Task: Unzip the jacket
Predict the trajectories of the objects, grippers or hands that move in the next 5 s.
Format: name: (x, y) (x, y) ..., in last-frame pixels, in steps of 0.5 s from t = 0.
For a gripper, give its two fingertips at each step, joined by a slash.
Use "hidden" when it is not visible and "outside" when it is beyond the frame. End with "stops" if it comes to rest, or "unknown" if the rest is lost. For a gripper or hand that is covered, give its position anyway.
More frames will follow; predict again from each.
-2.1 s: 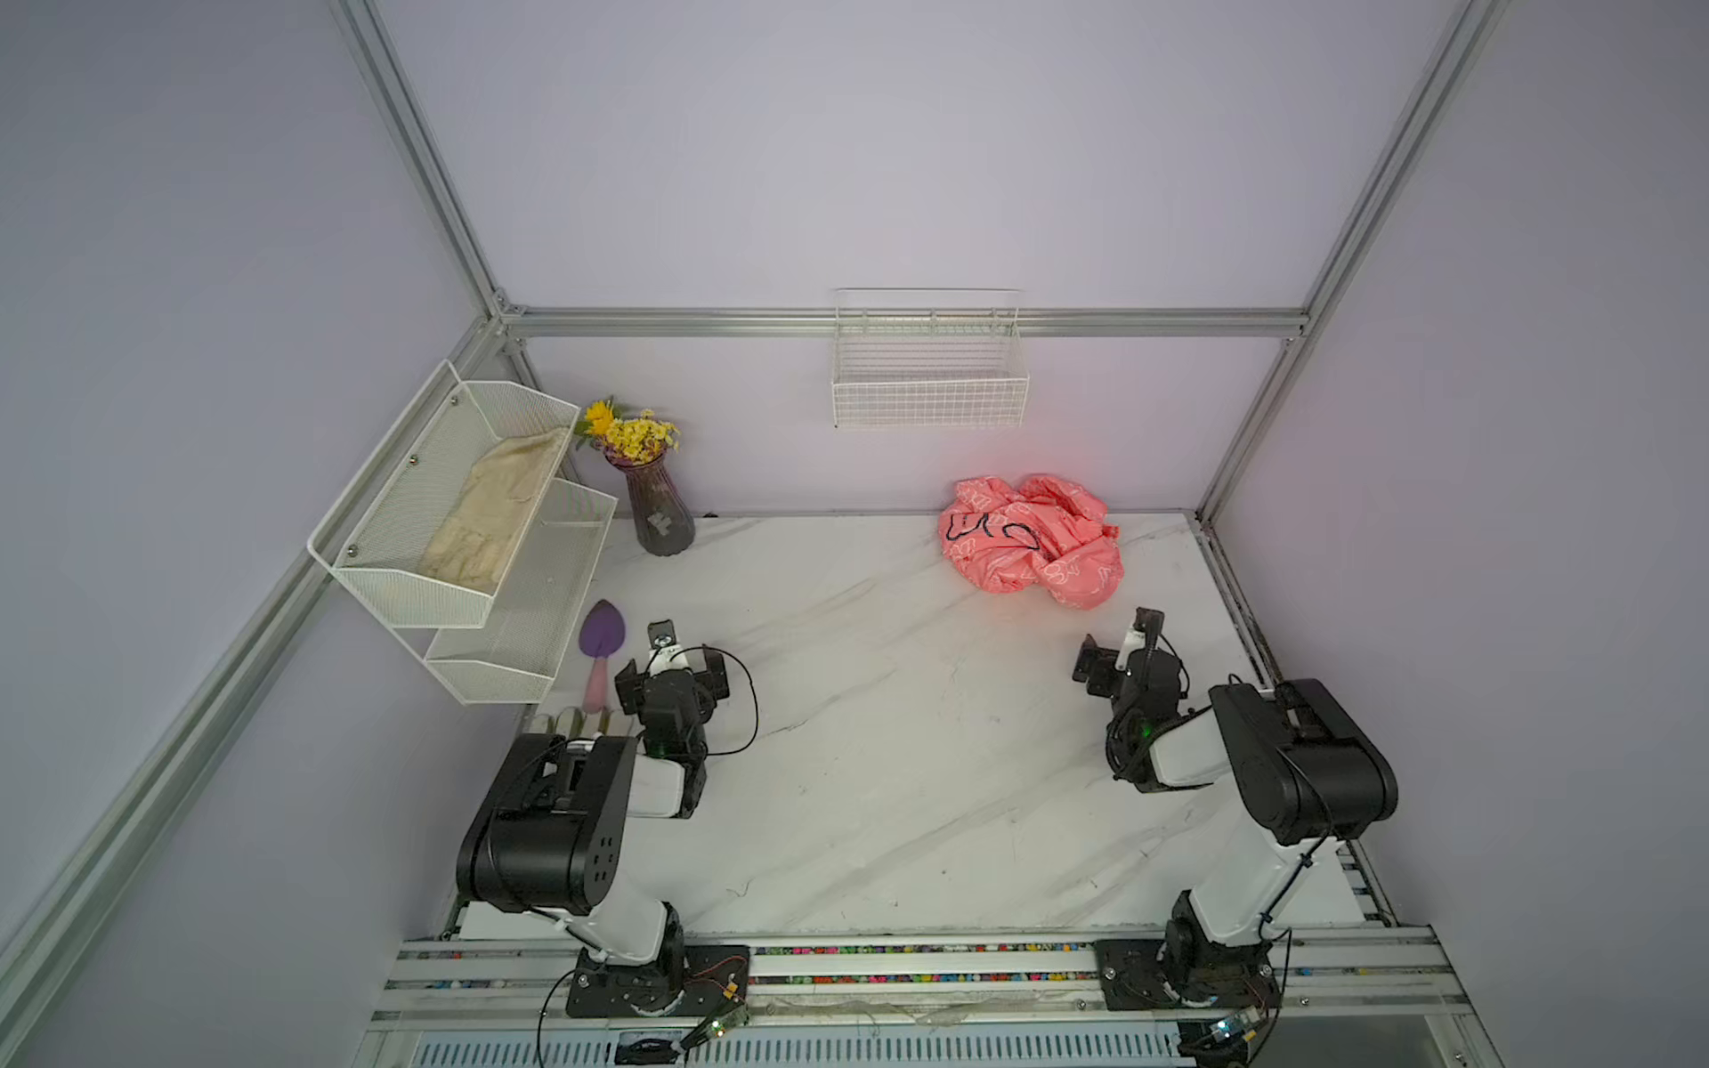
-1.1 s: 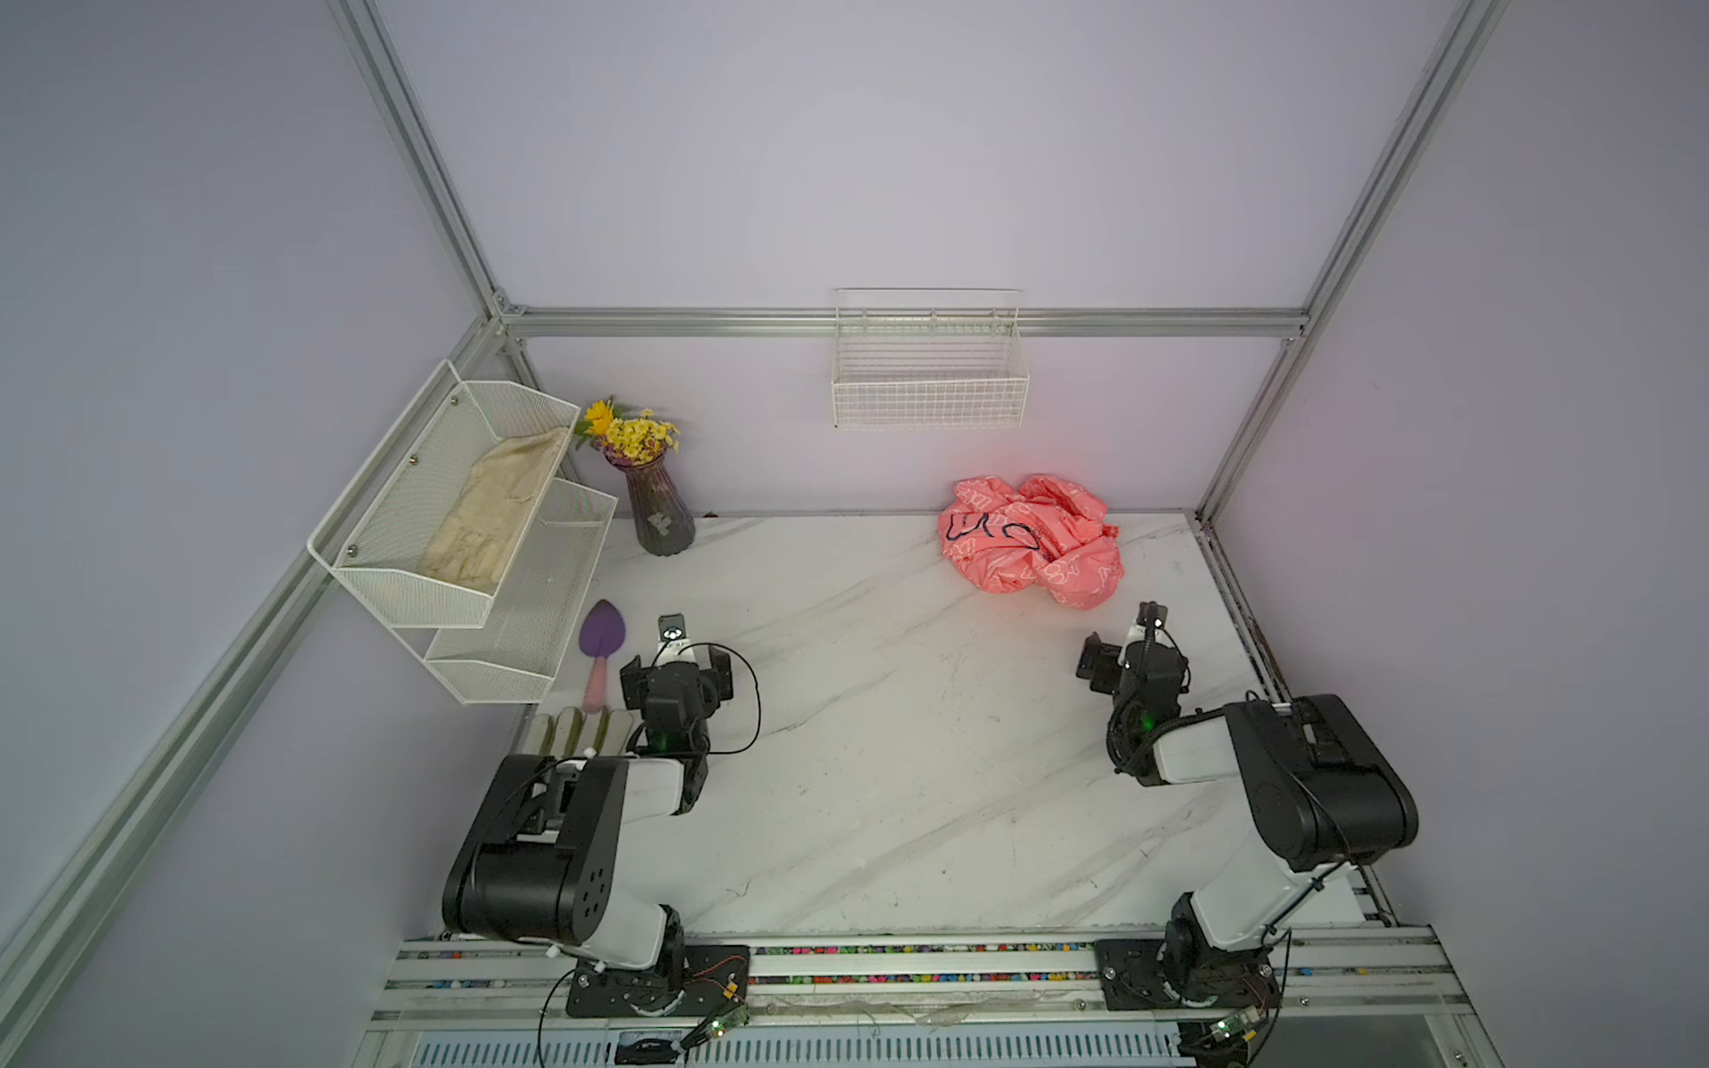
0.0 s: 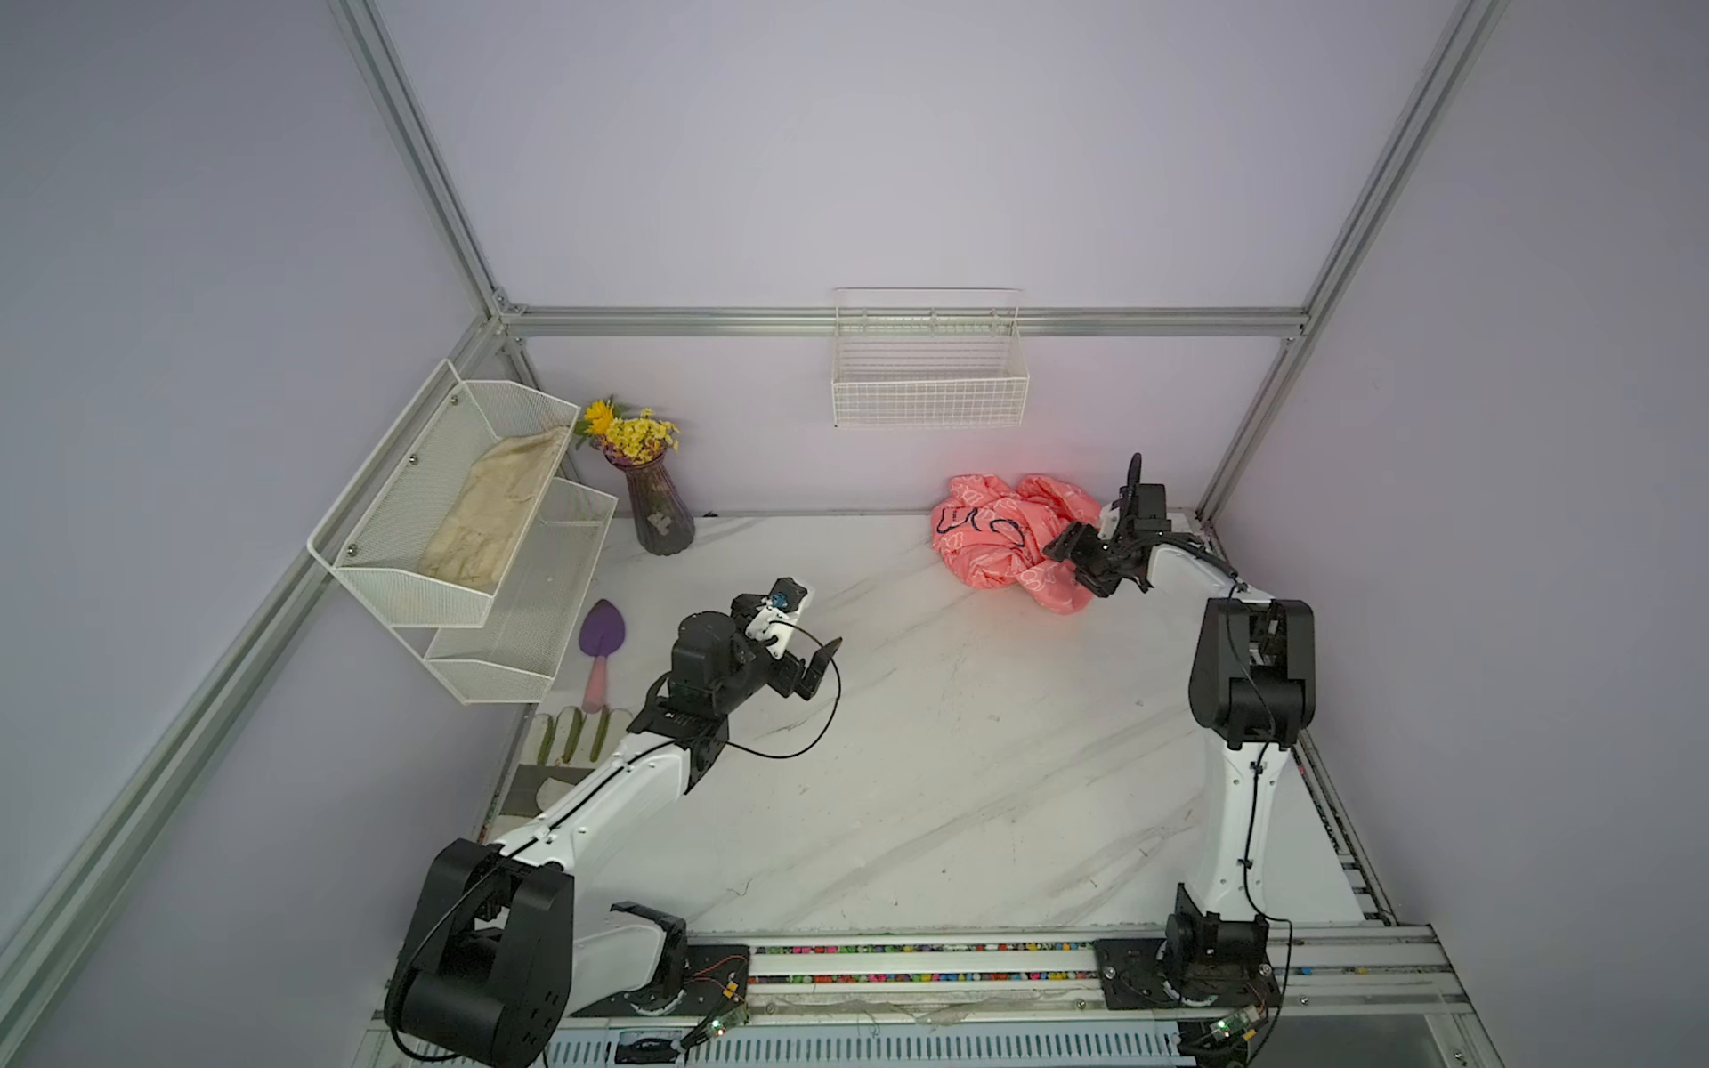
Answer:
pink hooded jacket: (1020, 537) (1010, 557) (994, 595) (969, 608) (944, 620) (925, 650) (916, 694) (916, 694) (916, 694) (929, 670) (961, 609)
robot's left gripper: (786, 601)/(838, 642) (830, 623)/(875, 674) (902, 637)/(946, 700) (871, 681)/(929, 733) (881, 677)/(920, 698) (790, 679)/(852, 665) (791, 660)/(866, 674) (840, 588)/(901, 609) (831, 599)/(881, 622) (865, 618)/(884, 631) (836, 564)/(837, 565)
robot's right gripper: (1043, 549)/(1070, 574) (1038, 557)/(1041, 558) (963, 580)/(966, 580) (883, 633)/(886, 632) (881, 606)/(918, 599) (1039, 568)/(1081, 591) (1026, 616)/(1062, 635) (1027, 610)/(1072, 627) (1035, 618)/(1086, 633) (1042, 621)/(1053, 625) (1073, 508)/(1075, 508)

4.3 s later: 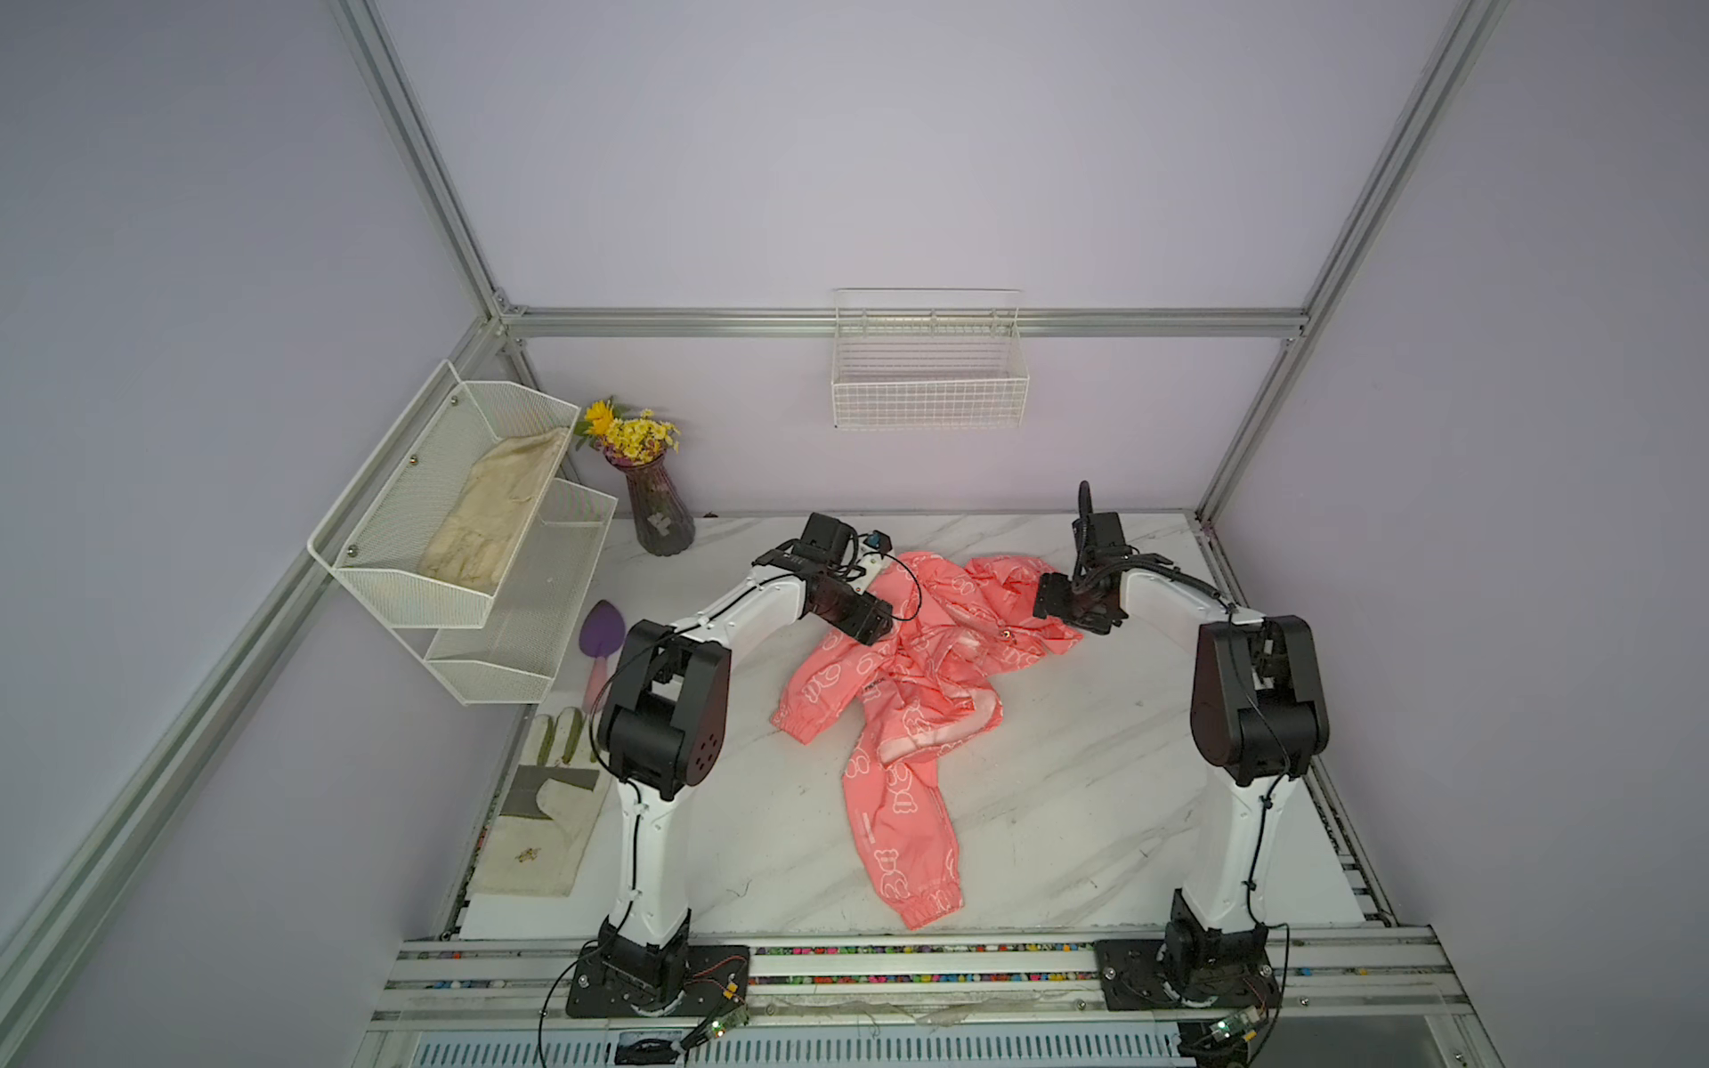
pink hooded jacket: (916, 694) (948, 633) (981, 572) (1035, 561) (1106, 583) (1215, 582) (1090, 720) (964, 778) (963, 767) (962, 757) (957, 745)
robot's left gripper: (854, 605)/(890, 628) (863, 606)/(864, 607) (785, 535)/(786, 535) (823, 567)/(844, 586) (872, 643)/(872, 643) (856, 638)/(857, 639) (843, 655)/(844, 656) (766, 649)/(793, 667) (690, 608)/(756, 616) (736, 703)/(798, 680) (817, 724)/(854, 708)
robot's right gripper: (1035, 606)/(1074, 618) (1053, 574)/(1054, 575) (1163, 431)/(1165, 431) (1324, 387)/(1327, 387) (1294, 423)/(1298, 424) (1672, 348)/(1679, 350) (1207, 422)/(1210, 421) (1001, 556)/(1007, 555) (1047, 537)/(1089, 548) (1080, 635)/(1123, 659) (1090, 689)/(1102, 695)

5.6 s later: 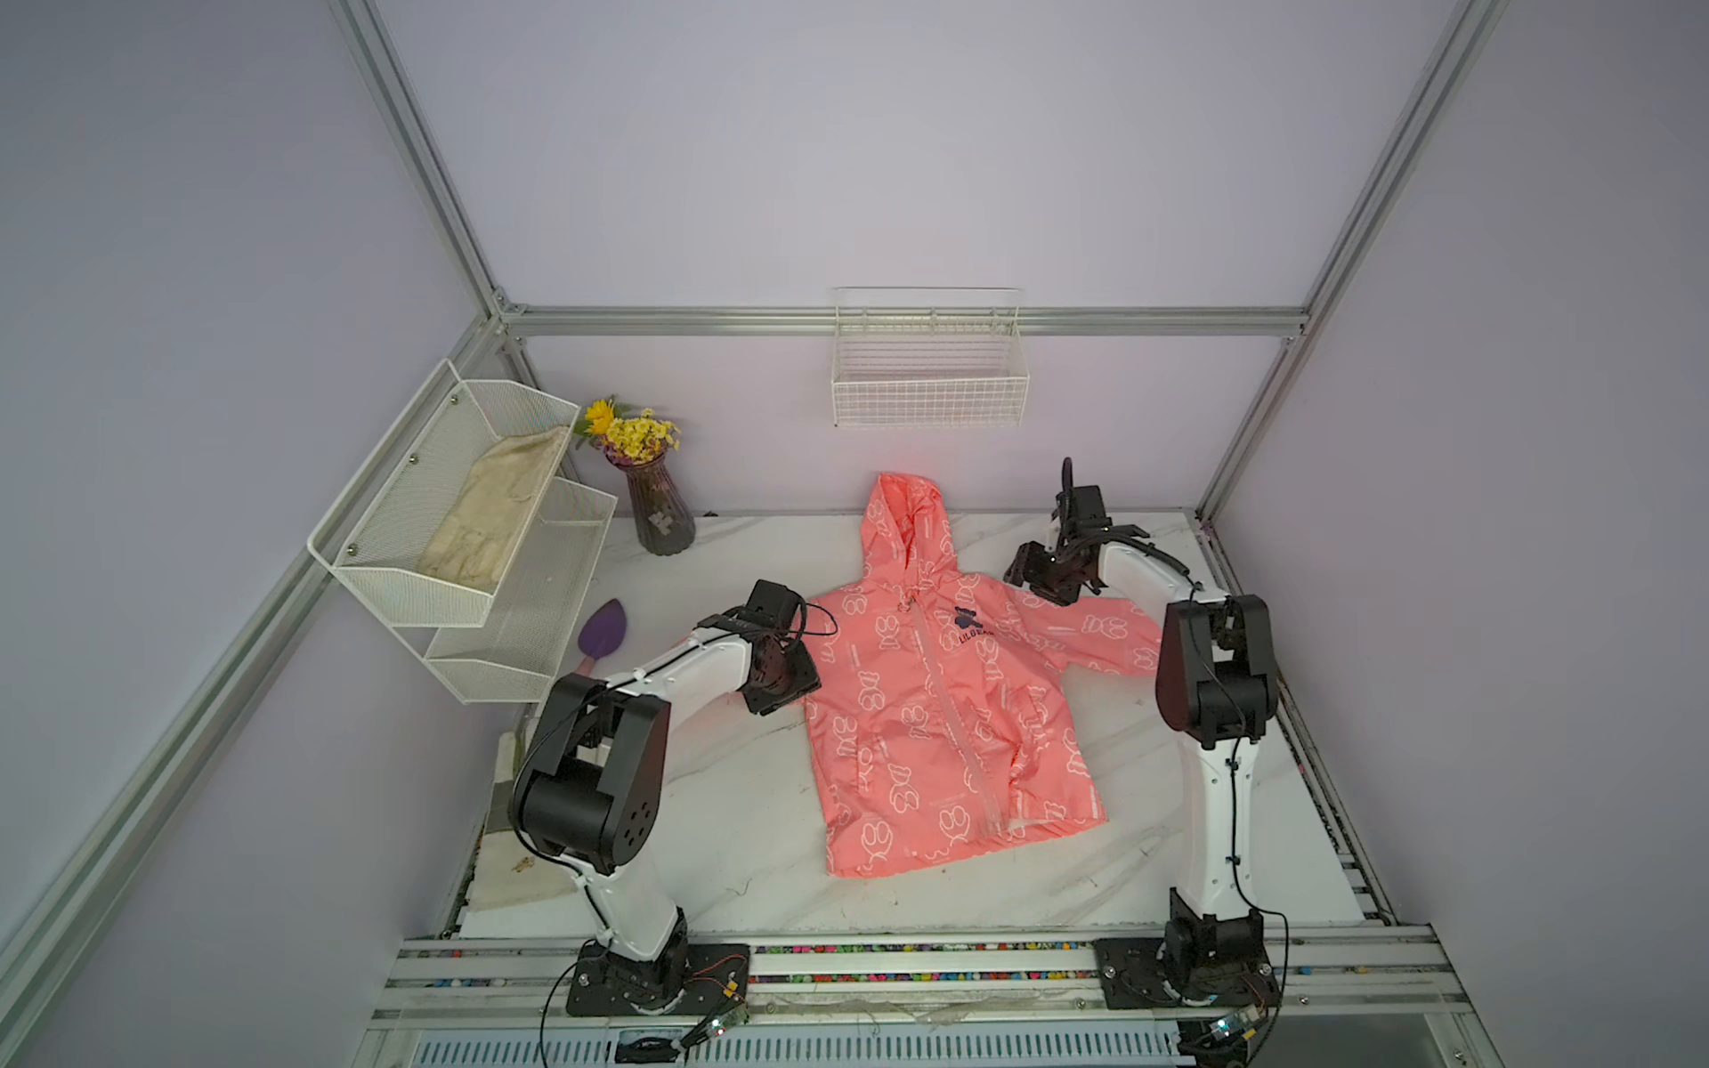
robot's left gripper: (786, 701)/(813, 687) (820, 671)/(860, 656) (882, 694)/(907, 684) (948, 690)/(969, 683) (919, 685)/(950, 676) (904, 673)/(938, 663) (902, 697)/(936, 687) (906, 703)/(938, 693) (906, 703)/(937, 694) (903, 701)/(933, 691) (888, 692)/(921, 684)
robot's right gripper: (1006, 577)/(1034, 590) (1196, 592)/(1226, 627) (1134, 622)/(1156, 655) (1163, 604)/(1164, 606) (974, 627)/(1003, 630) (1034, 546)/(1060, 562) (1033, 591)/(1054, 608) (1023, 592)/(1049, 607) (1038, 587)/(1040, 588) (1130, 546)/(1132, 546) (1230, 596)/(1286, 597)

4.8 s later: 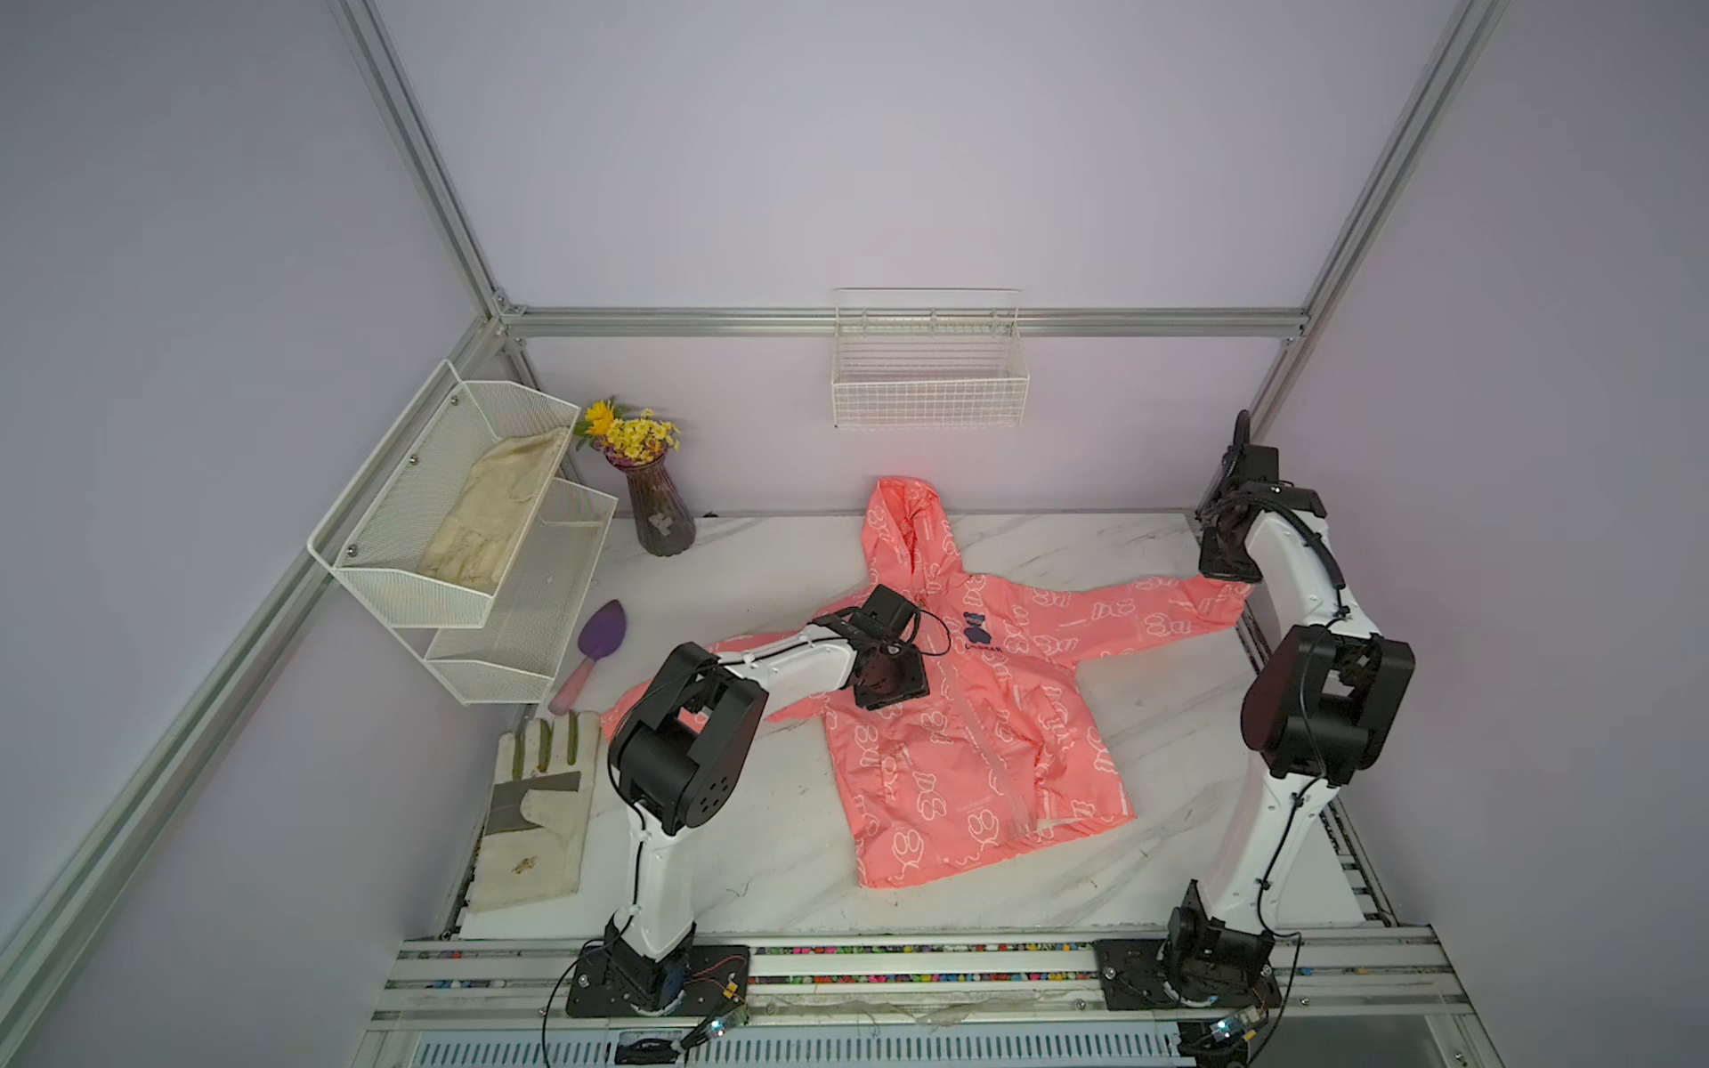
robot's left gripper: (897, 696)/(926, 688) (871, 680)/(909, 674) (863, 765)/(907, 757) (874, 861)/(914, 849) (880, 874)/(881, 873) (845, 862)/(885, 838) (852, 872)/(877, 860) (852, 859)/(853, 858) (806, 849)/(807, 847) (798, 818)/(825, 806) (871, 781)/(875, 779)
robot's right gripper: (1240, 572)/(1245, 573) (1198, 562)/(1241, 574) (1065, 665)/(1104, 677) (1065, 700)/(1095, 715) (1071, 714)/(1089, 724) (1063, 714)/(1096, 732) (1064, 724)/(1100, 743) (1066, 743)/(1098, 759) (1084, 783)/(1085, 784) (1042, 741)/(1064, 750) (1051, 816)/(1053, 816)

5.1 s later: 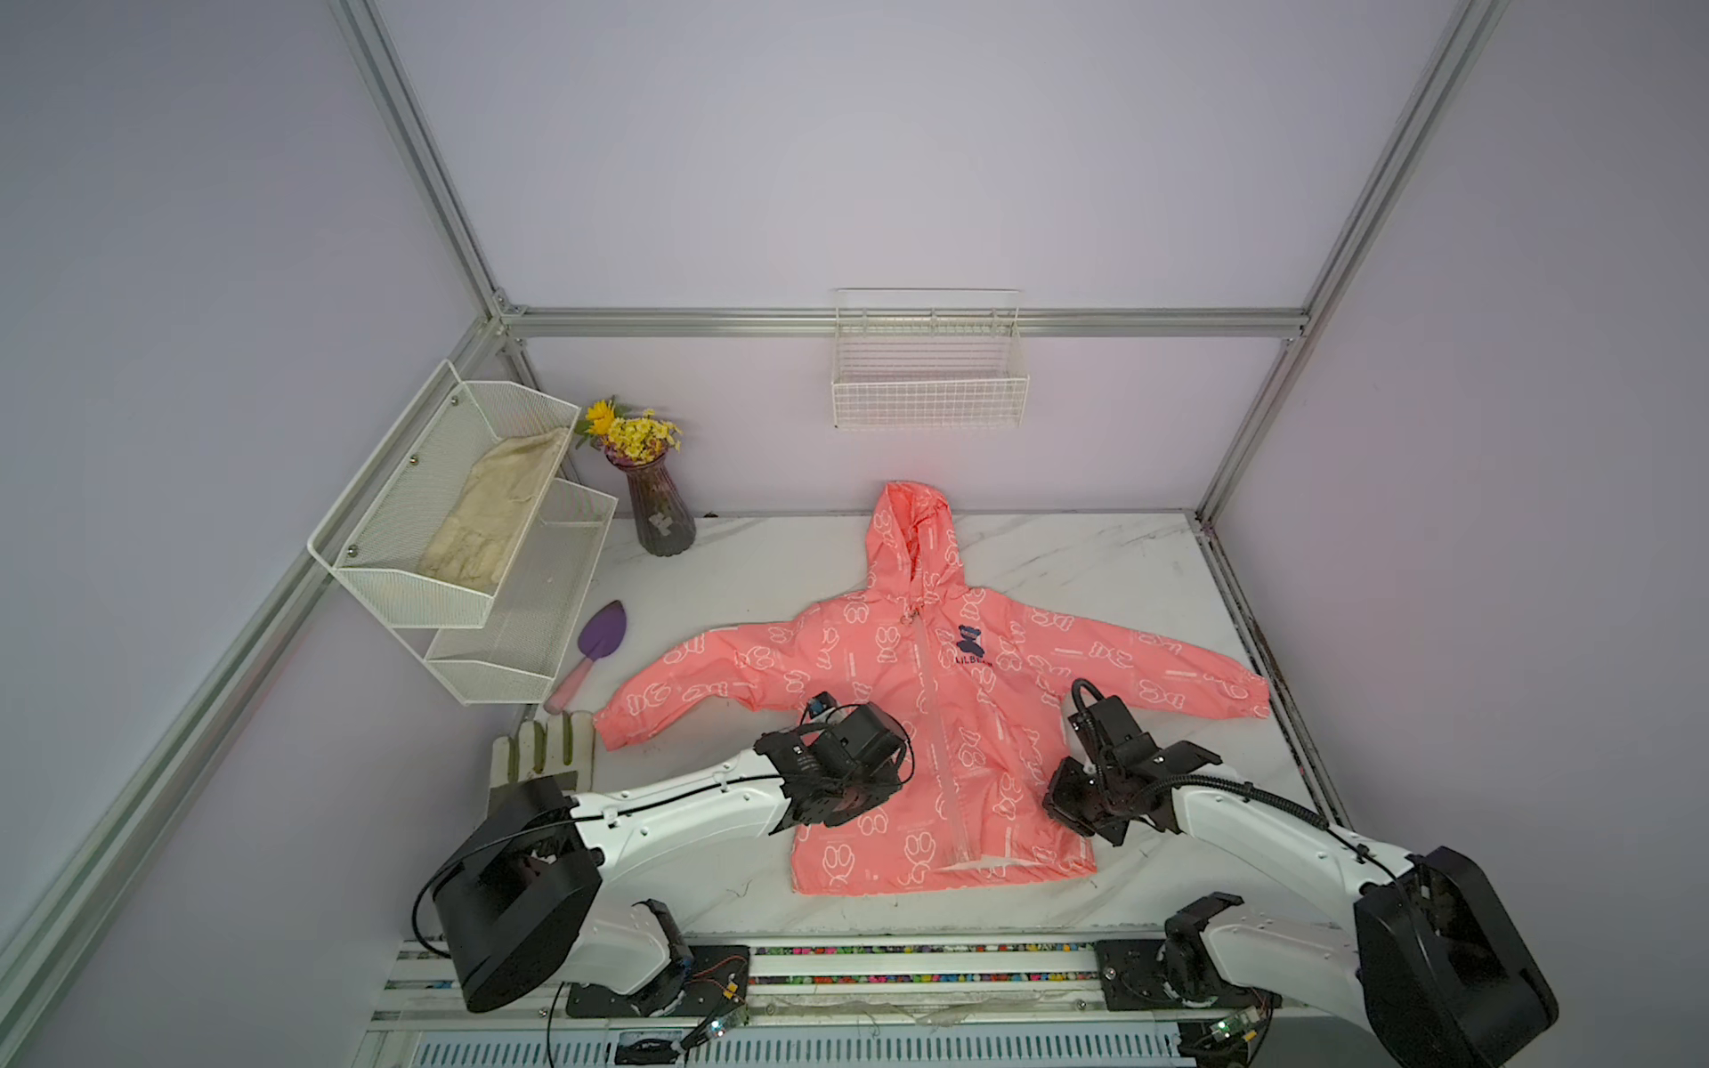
pink hooded jacket: (929, 708) (942, 699) (947, 699) (959, 703) (964, 708) (964, 710) (965, 711) (970, 717) (975, 723) stops
robot's left gripper: (875, 784)/(878, 782) (883, 792)/(884, 791) (849, 670)/(897, 653) (835, 647)/(857, 638) (822, 646)/(877, 631) (892, 547)/(939, 551) (896, 598)/(934, 600) (921, 608)/(947, 611) (939, 623)/(940, 623) stops
robot's right gripper: (1054, 813)/(1056, 814) (1135, 754)/(1136, 755) (1024, 631)/(1047, 645) (1039, 646)/(1039, 647) (1065, 645)/(1079, 657) (1003, 555)/(1025, 566) (987, 625)/(1004, 634) (978, 610)/(989, 615) (963, 617)/(976, 624) (941, 625)/(954, 639) (940, 635)/(951, 651)

